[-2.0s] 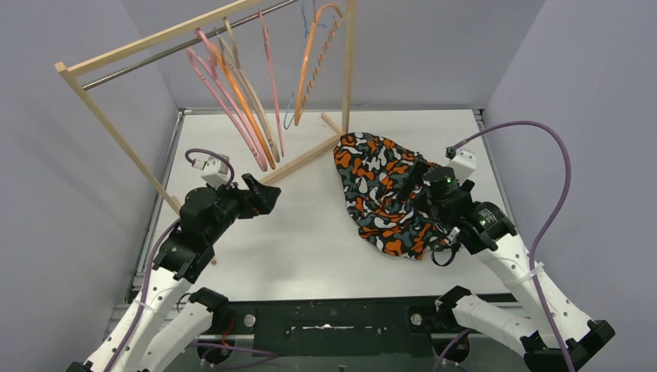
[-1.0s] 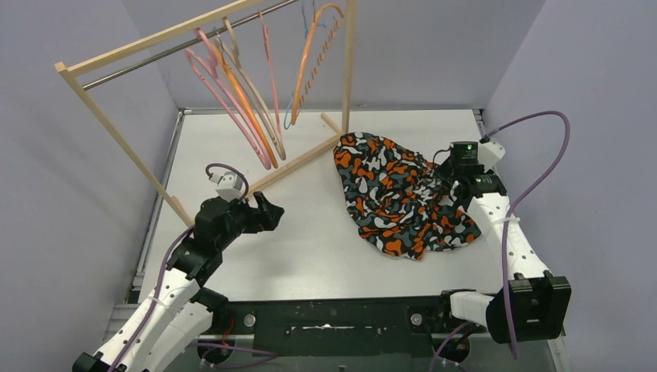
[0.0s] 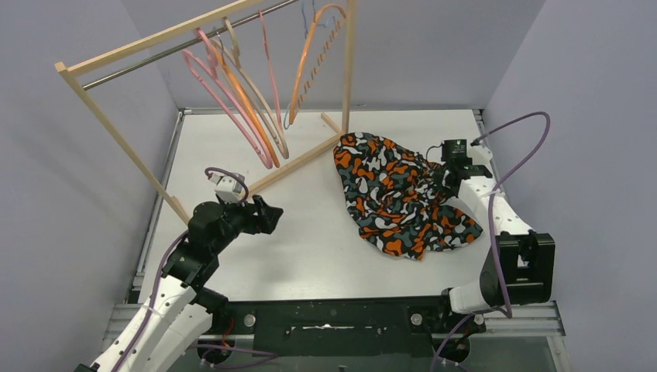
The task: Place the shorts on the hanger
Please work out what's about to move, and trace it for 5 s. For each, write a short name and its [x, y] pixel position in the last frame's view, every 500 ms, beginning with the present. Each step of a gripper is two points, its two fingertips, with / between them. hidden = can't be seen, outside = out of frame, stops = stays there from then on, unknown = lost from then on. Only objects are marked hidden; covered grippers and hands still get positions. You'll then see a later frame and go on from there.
orange camouflage shorts: [398, 197] [395, 197] [366, 213] [366, 215] [373, 215] [373, 215] [370, 214] [360, 212] [347, 228] [340, 246] [337, 251]
robot's left gripper: [259, 204]/[280, 208] [256, 203]/[273, 204] [259, 196]/[272, 195] [281, 212]/[291, 211] [313, 208]/[323, 214] [322, 215]/[331, 222] [327, 205]/[327, 205] [299, 165]/[299, 165] [292, 194]/[292, 194] [291, 206]/[291, 206] [298, 207]/[298, 207]
robot's right gripper: [441, 182]/[441, 182] [374, 131]/[374, 131] [377, 206]/[377, 206] [409, 221]/[409, 221] [412, 214]/[412, 214] [410, 214]/[410, 214] [414, 214]/[414, 214] [446, 153]/[446, 153] [427, 190]/[427, 190] [406, 195]/[415, 195] [378, 203]/[396, 192]

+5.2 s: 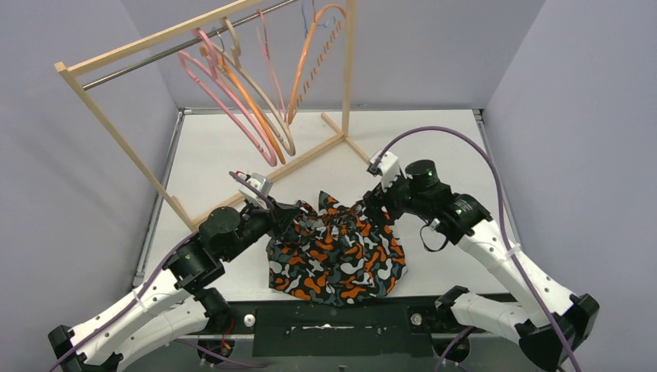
orange camouflage shorts: [336, 254] [336, 254] [336, 254] [335, 252] [330, 221] [324, 193] [320, 221] [316, 222] stops
robot's left gripper: [298, 207]/[298, 207] [298, 207]/[298, 207] [298, 206]/[298, 206] [289, 203]/[289, 203] [279, 174]/[279, 174] [275, 175]/[275, 175] [283, 220]/[290, 222] [252, 182]/[265, 182] [225, 132]/[247, 130] [233, 125]/[245, 124] [230, 134]/[238, 133]
robot's right gripper: [366, 210]/[380, 194] [353, 204]/[362, 186] [346, 218]/[352, 203] [365, 208]/[376, 202] [393, 145]/[393, 145] [415, 175]/[415, 175] [391, 203]/[391, 203] [380, 203]/[380, 203] [380, 203]/[380, 203] [385, 206]/[385, 206] [386, 206]/[386, 206]

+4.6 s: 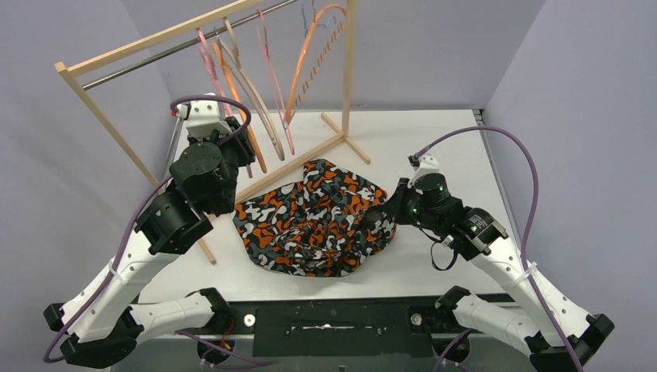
thick pink plastic hanger: [225, 105] [223, 105] [223, 103] [222, 93] [226, 84] [223, 81] [199, 91] [201, 138] [242, 187] [275, 209] [299, 222]
robot's left gripper: [232, 127]/[241, 125] [231, 135]/[238, 134] [229, 136]/[234, 136] [233, 134]/[234, 134] [228, 129]/[229, 129] [225, 125]/[226, 125] [199, 145]/[200, 145] [189, 184]/[190, 184] [216, 222]/[216, 223] [251, 251]/[251, 252] [266, 258]/[266, 259]
robot's right gripper: [386, 206]/[386, 206] [386, 206]/[386, 206] [385, 206]/[385, 206] [386, 206]/[386, 206] [386, 207]/[386, 207] [387, 207]/[387, 207] [386, 207]/[386, 207] [386, 205]/[386, 205] [389, 200]/[389, 200] [399, 195]/[399, 195] [399, 195]/[399, 195]

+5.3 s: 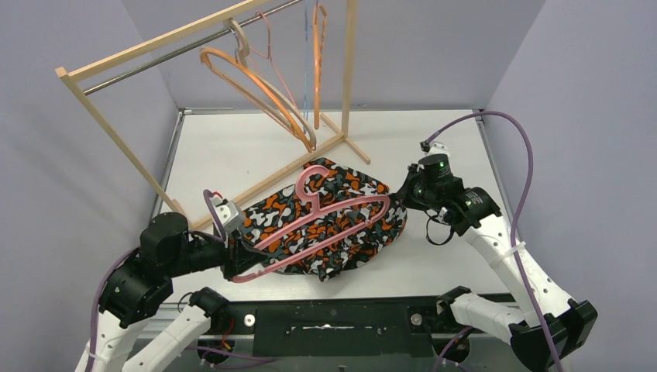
orange camouflage shorts: [320, 221] [323, 222] [329, 215] [342, 213] [348, 217] [353, 221] [364, 224] [371, 232] [383, 238] [387, 233] [385, 230]
thick pink plastic hanger: [313, 229] [317, 225] [324, 213] [335, 204] [344, 204] [347, 208] [350, 212] [352, 219] [355, 217] [359, 200] [359, 193]
robot's left gripper: [268, 251]/[269, 251] [274, 245]/[274, 245] [279, 232]/[279, 233] [289, 224]/[290, 225] [297, 219]/[297, 220] [299, 224]/[299, 224] [300, 227]/[300, 227] [300, 228]/[300, 229] [289, 208]/[295, 221] [271, 191]/[280, 199] [289, 211]/[294, 214]
robot's right gripper: [399, 195]/[399, 195] [395, 194]/[395, 194] [386, 178]/[386, 178] [381, 169]/[381, 169] [352, 183]/[353, 183] [361, 192]/[372, 174] [365, 201]/[371, 184] [357, 212]/[358, 203] [359, 214]/[359, 211] [371, 193]/[372, 191] [372, 185]/[373, 182]

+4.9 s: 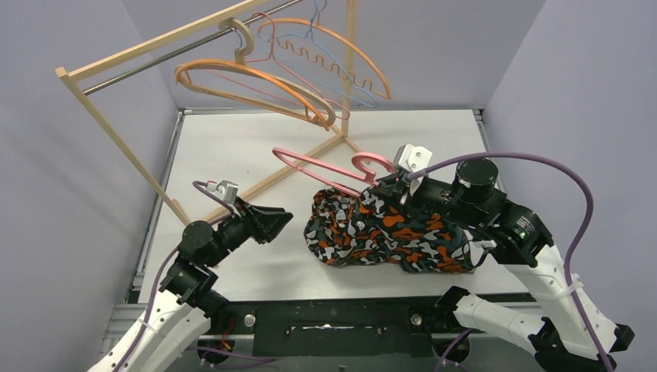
orange camouflage shorts: [385, 230] [384, 230] [383, 232] [383, 233] [384, 233] [387, 234] [382, 233] [375, 228] [363, 225] [351, 222] [340, 224]
thick pink plastic hanger: [359, 192] [356, 194] [353, 195] [352, 196] [354, 199] [368, 207] [369, 211] [357, 208] [344, 207] [331, 206] [323, 209]
robot's left gripper: [285, 208]/[291, 211] [299, 203]/[303, 205] [309, 207]/[314, 208] [310, 201]/[316, 202] [316, 199]/[316, 199] [294, 186]/[294, 186] [289, 179]/[289, 179] [287, 170]/[287, 170] [290, 170]/[293, 171] [287, 182]/[294, 193] [298, 189]/[300, 206]
robot's right gripper: [372, 186]/[373, 183] [368, 187]/[369, 185] [365, 190]/[366, 187] [363, 192]/[364, 189] [362, 194]/[363, 191] [381, 205]/[382, 202] [383, 214]/[384, 212] [370, 209]/[372, 206] [345, 188]/[346, 186] [337, 200]/[339, 197] [331, 213]/[331, 210]

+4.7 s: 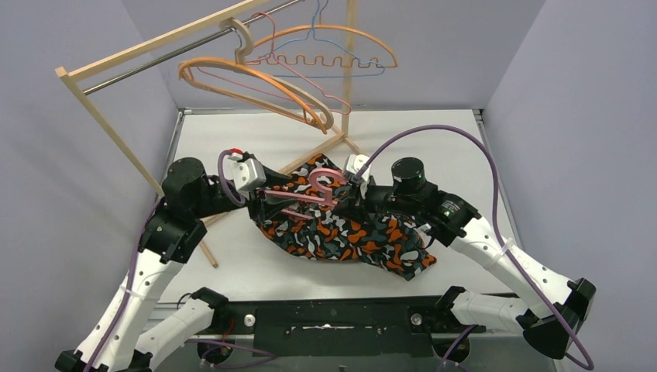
orange camouflage shorts: [345, 222] [336, 226] [330, 230] [329, 233] [329, 235] [312, 230] [292, 218] [272, 207] [251, 183] [227, 160] [206, 149]
thick pink plastic hanger: [324, 207] [322, 211] [320, 214] [314, 214] [305, 214] [284, 211] [254, 205] [225, 199] [203, 168] [183, 137] [171, 115]
robot's left gripper: [292, 180]/[297, 196] [303, 197]/[303, 212] [305, 206]/[305, 206] [301, 210]/[301, 210] [295, 208]/[295, 209] [279, 207]/[279, 207] [246, 197]/[246, 198] [225, 199]/[225, 199] [199, 170]/[199, 170] [186, 141]/[186, 141] [171, 122]/[171, 122]
robot's right gripper: [333, 208]/[334, 206] [330, 213]/[331, 210] [331, 213]/[332, 210] [365, 218]/[365, 216] [369, 217]/[371, 211] [370, 212]/[383, 190] [368, 200]/[389, 173] [366, 189]/[389, 164] [370, 186]/[395, 161] [371, 181]/[397, 155] [374, 181]/[400, 155]

